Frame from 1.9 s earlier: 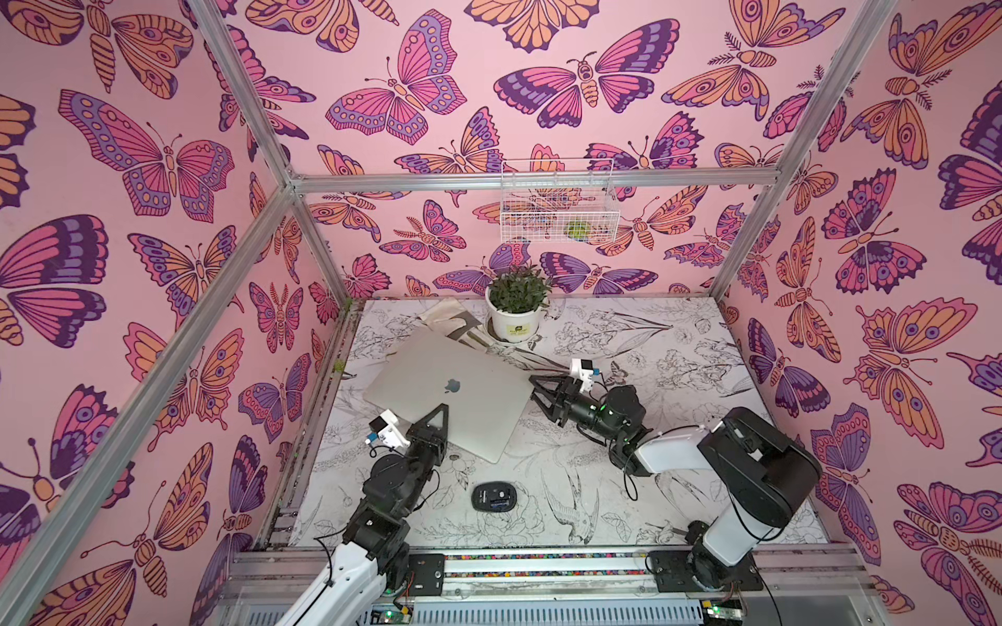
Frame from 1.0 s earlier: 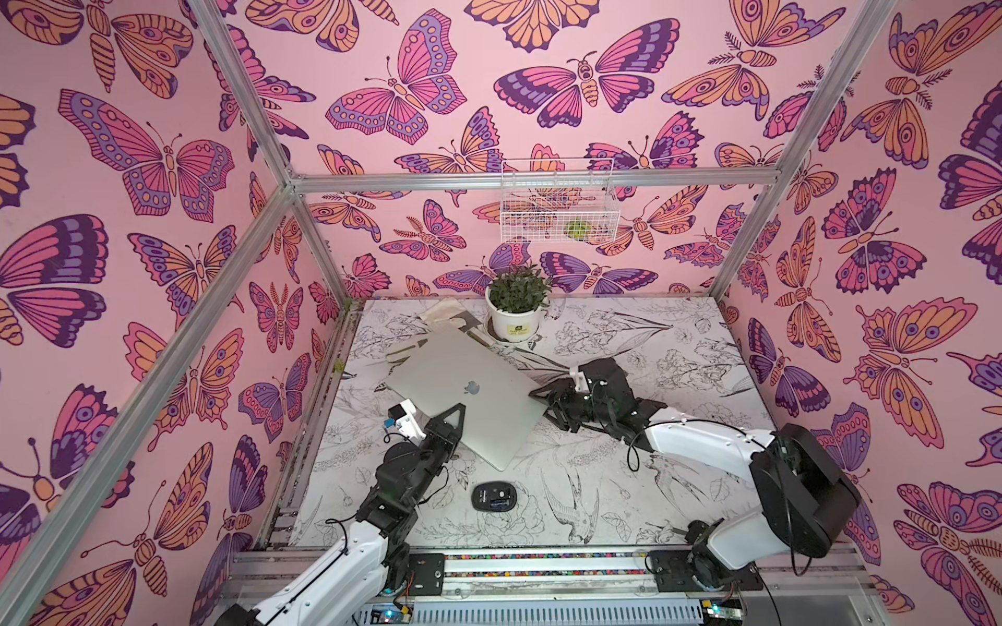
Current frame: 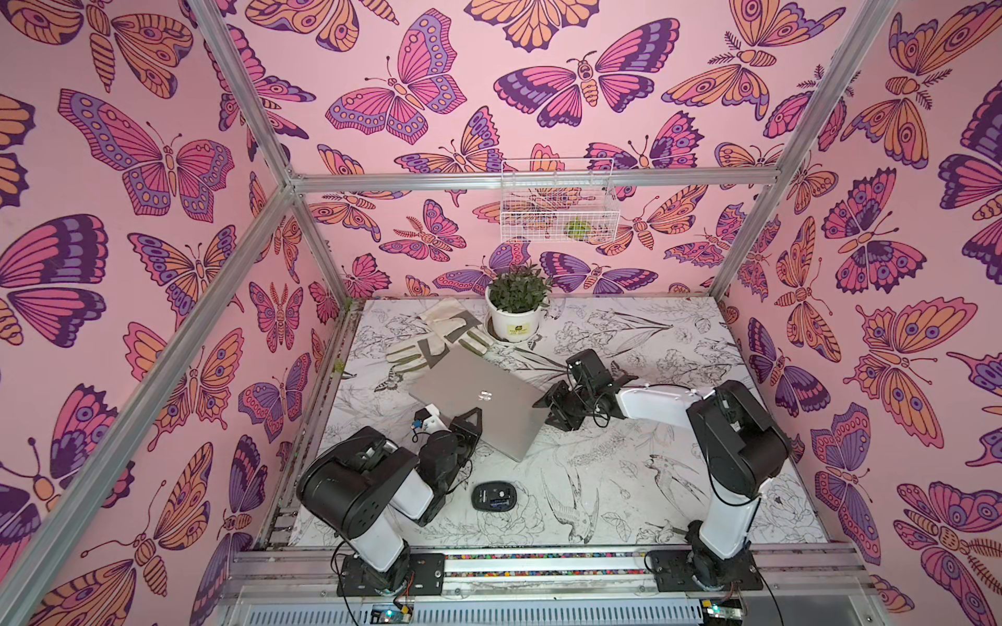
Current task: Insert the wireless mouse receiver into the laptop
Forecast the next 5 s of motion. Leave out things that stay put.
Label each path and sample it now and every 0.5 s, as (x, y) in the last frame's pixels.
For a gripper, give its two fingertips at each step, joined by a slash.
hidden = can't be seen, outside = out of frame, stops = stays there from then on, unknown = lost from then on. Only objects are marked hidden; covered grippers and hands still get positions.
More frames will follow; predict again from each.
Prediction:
robot's left gripper: (480, 415)/(481, 411) (497, 436)/(503, 428) (500, 444)/(518, 427) (493, 396)/(528, 399) (528, 414)/(566, 428) (633, 470)/(662, 507) (664, 502)/(689, 545) (677, 499)/(698, 545) (685, 490)/(710, 534) (641, 459)/(669, 495) (581, 431)/(610, 463)
robot's right gripper: (533, 405)/(544, 420) (536, 399)/(549, 413) (533, 395)/(547, 409) (568, 389)/(586, 400) (647, 369)/(665, 382) (731, 367)/(750, 385) (710, 384)/(727, 401) (704, 384)/(719, 401) (704, 384)/(719, 400) (705, 381)/(720, 398) (690, 391)/(705, 408)

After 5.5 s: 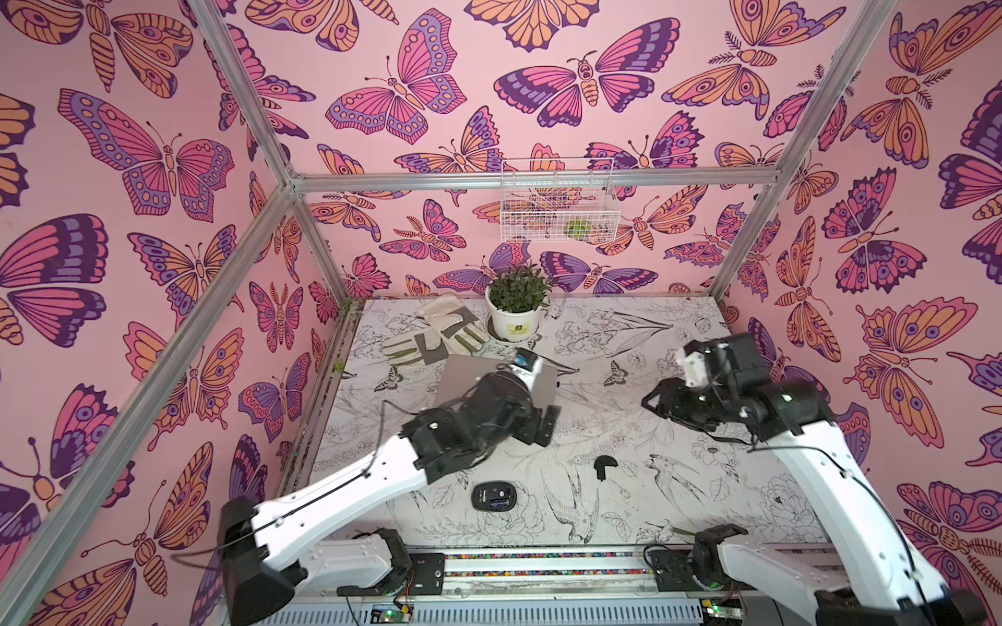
black mouse battery cover: (604, 466) (604, 466) (604, 466) (604, 466) (604, 466) (604, 466) (604, 466) (604, 466) (601, 454) (587, 437) (576, 430)
robot's left gripper: (517, 392)/(559, 412) (458, 484)/(492, 465) (461, 488)/(493, 464) (460, 479)/(490, 456) (449, 477)/(482, 451) (441, 471)/(475, 445) (440, 470)/(475, 445) (438, 468)/(473, 443) (435, 467)/(470, 442) (443, 463)/(477, 439) (457, 472)/(492, 461)
robot's right gripper: (641, 402)/(661, 411) (609, 438)/(625, 434) (601, 453)/(615, 449) (604, 449)/(623, 446) (588, 451)/(604, 462) (603, 451)/(611, 465) (601, 452)/(606, 466) (602, 457)/(604, 462) (602, 454)/(603, 457) (584, 425)/(586, 426) (565, 432)/(566, 433)

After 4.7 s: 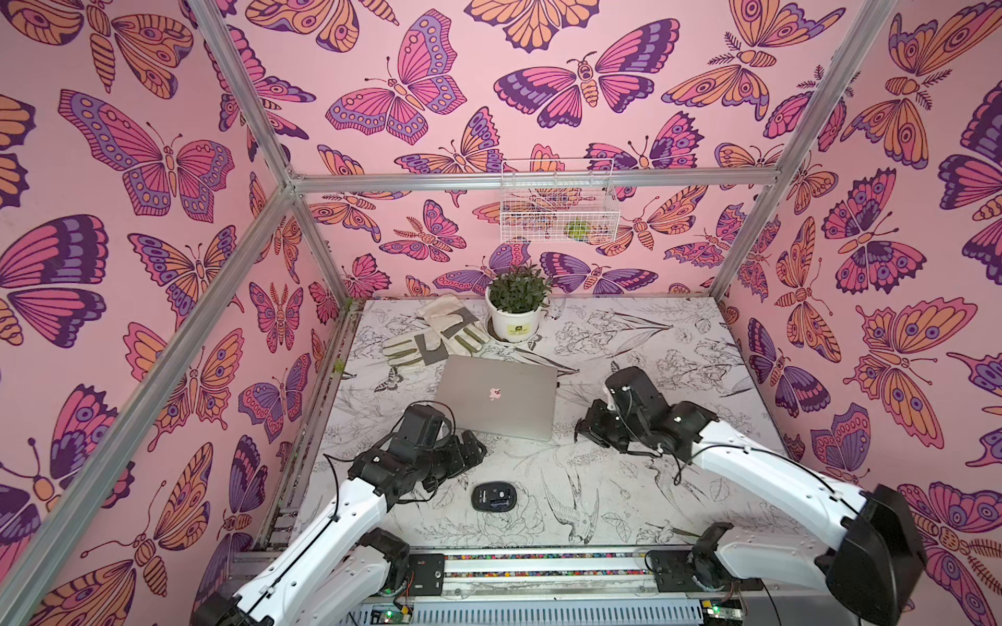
black wireless mouse: (495, 496) (495, 496) (495, 496) (495, 496) (495, 496) (499, 493) (523, 480) (546, 466) (552, 462) stops
robot's left gripper: (453, 469)/(485, 450) (475, 450)/(514, 460) (481, 459)/(485, 510) (482, 477)/(476, 526) (488, 471)/(484, 516) (488, 485)/(488, 511) (520, 465)/(524, 492) (536, 462)/(546, 485) (540, 457)/(551, 481) (544, 453)/(555, 478) (547, 451)/(557, 476)
robot's right gripper: (576, 427)/(578, 428) (575, 430)/(576, 431) (594, 429)/(594, 429) (591, 430)/(592, 431) (593, 428)/(593, 429) (599, 425)/(600, 425) (602, 424)/(603, 425) (594, 444)/(594, 445) (584, 447)/(585, 448) stops

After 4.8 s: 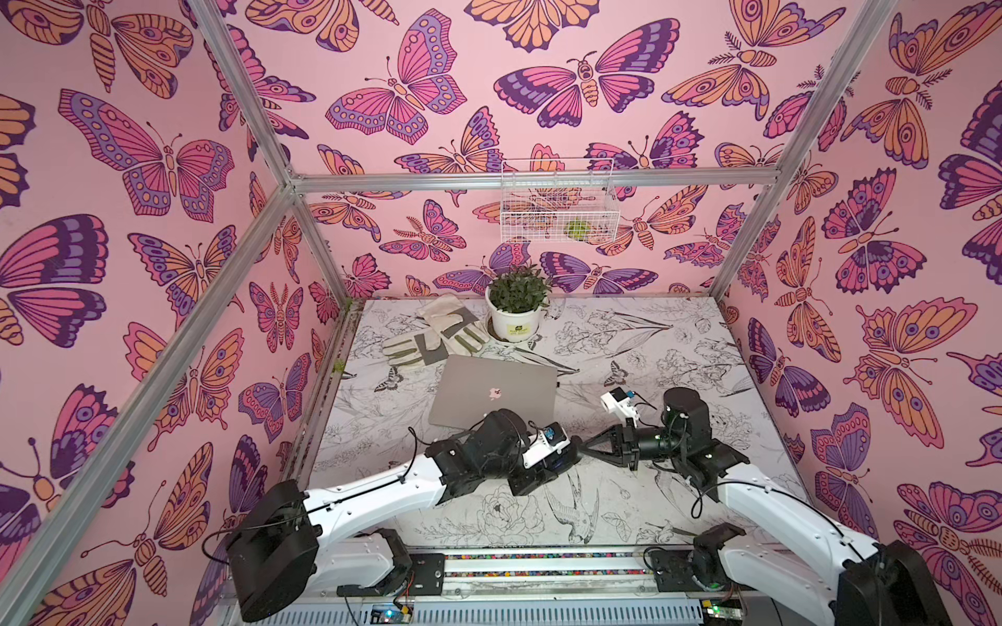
robot's right gripper: (580, 449)/(580, 450) (580, 448)/(580, 449) (580, 449)/(581, 450) (582, 447)/(584, 452) (585, 448)/(588, 453) (588, 454)/(593, 458) (589, 451)/(593, 456) (587, 454)/(591, 459) (586, 455)/(590, 459) (589, 454)/(597, 459) (583, 464)/(594, 467)

